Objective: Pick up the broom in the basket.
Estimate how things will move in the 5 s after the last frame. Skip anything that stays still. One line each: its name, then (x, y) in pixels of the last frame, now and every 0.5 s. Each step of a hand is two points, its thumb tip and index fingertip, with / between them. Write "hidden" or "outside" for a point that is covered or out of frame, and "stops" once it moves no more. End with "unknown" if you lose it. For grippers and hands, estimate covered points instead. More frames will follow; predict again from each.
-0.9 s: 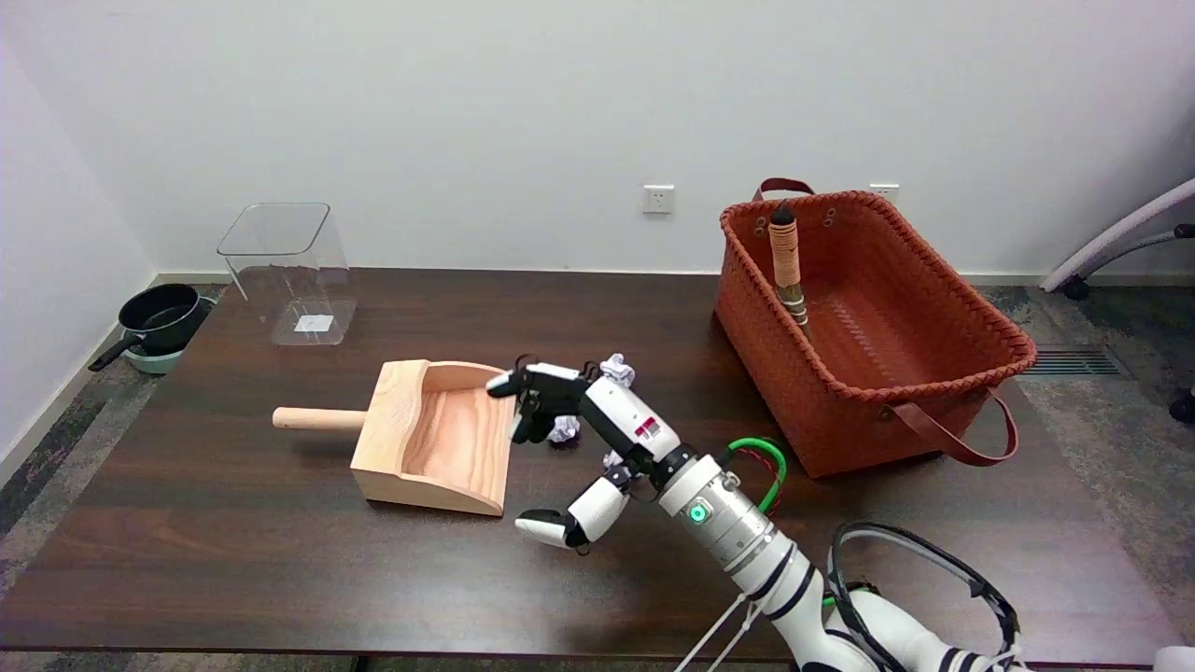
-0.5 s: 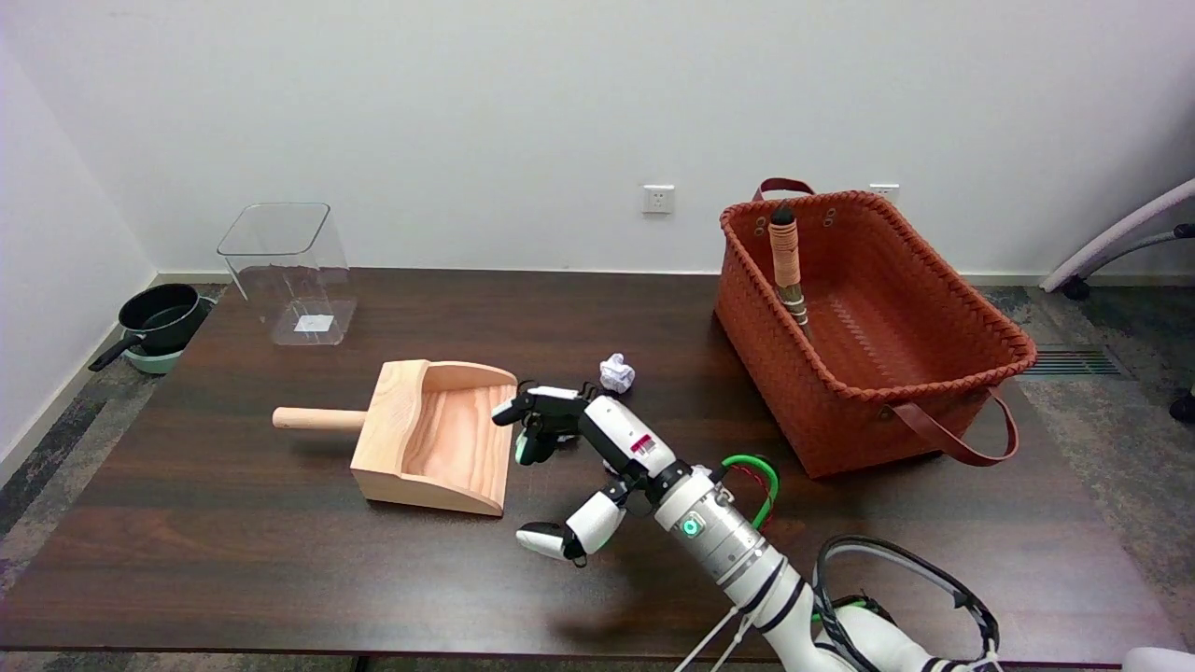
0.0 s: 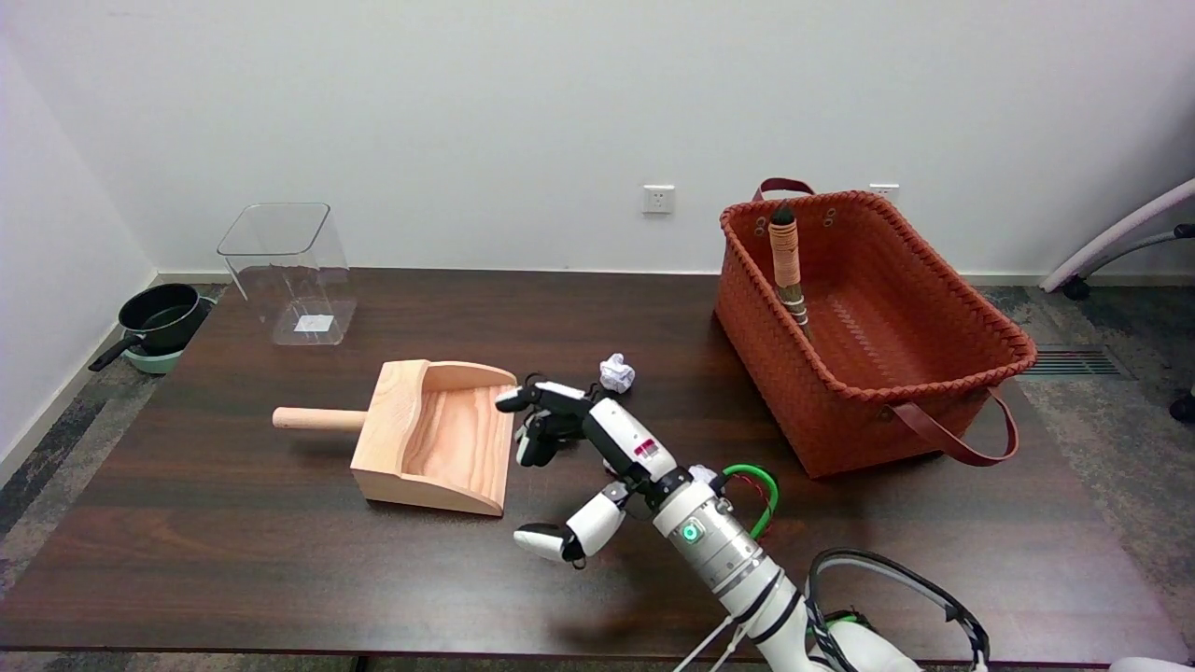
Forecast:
white and black robot hand: (515, 536)/(499, 405) (529, 477)/(514, 309) (564, 407)/(573, 189) (650, 351)/(683, 123) (715, 291)/(749, 67) (733, 255)/(770, 50) (753, 229)/(795, 44) (758, 246)/(792, 72) (761, 266)/(786, 100) (765, 286)/(781, 129) (768, 306)/(778, 157)

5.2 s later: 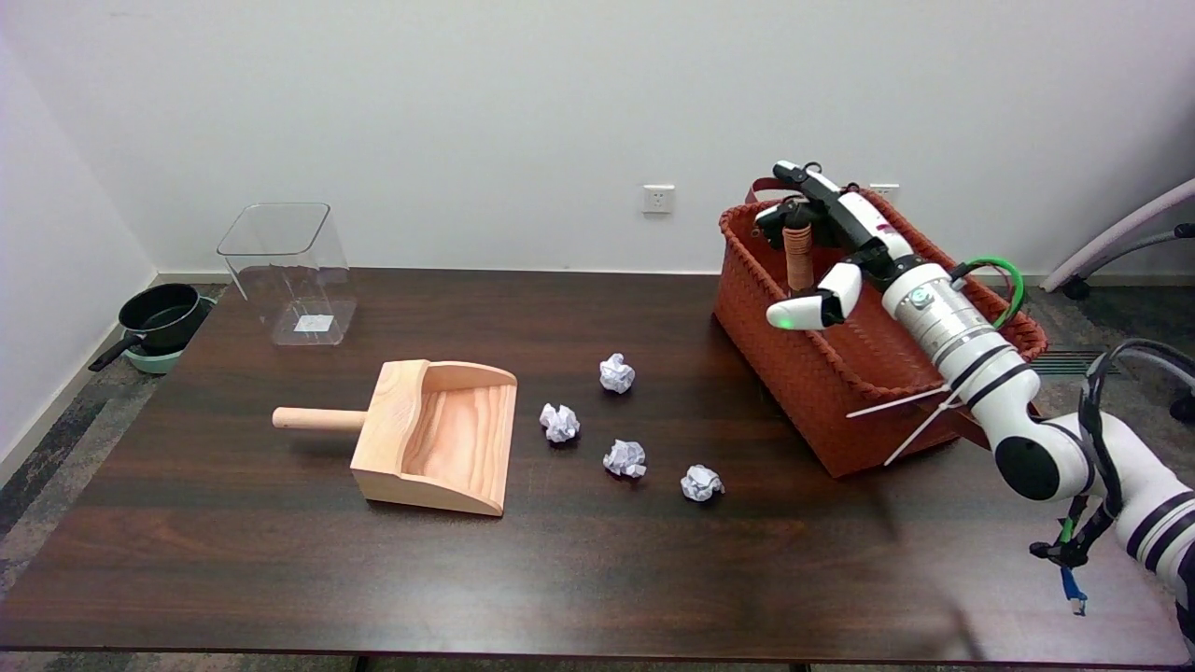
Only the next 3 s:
small broom with wrapped handle: (810, 312) (812, 312) (829, 321) (836, 311) (837, 292) (829, 256) (827, 218)
white and black robot hand: (769, 314)/(777, 168) (749, 334)/(758, 190) (736, 299)/(749, 267) (746, 258)/(765, 247) (750, 223)/(771, 216) (744, 177)/(765, 171) (754, 123)/(777, 118)

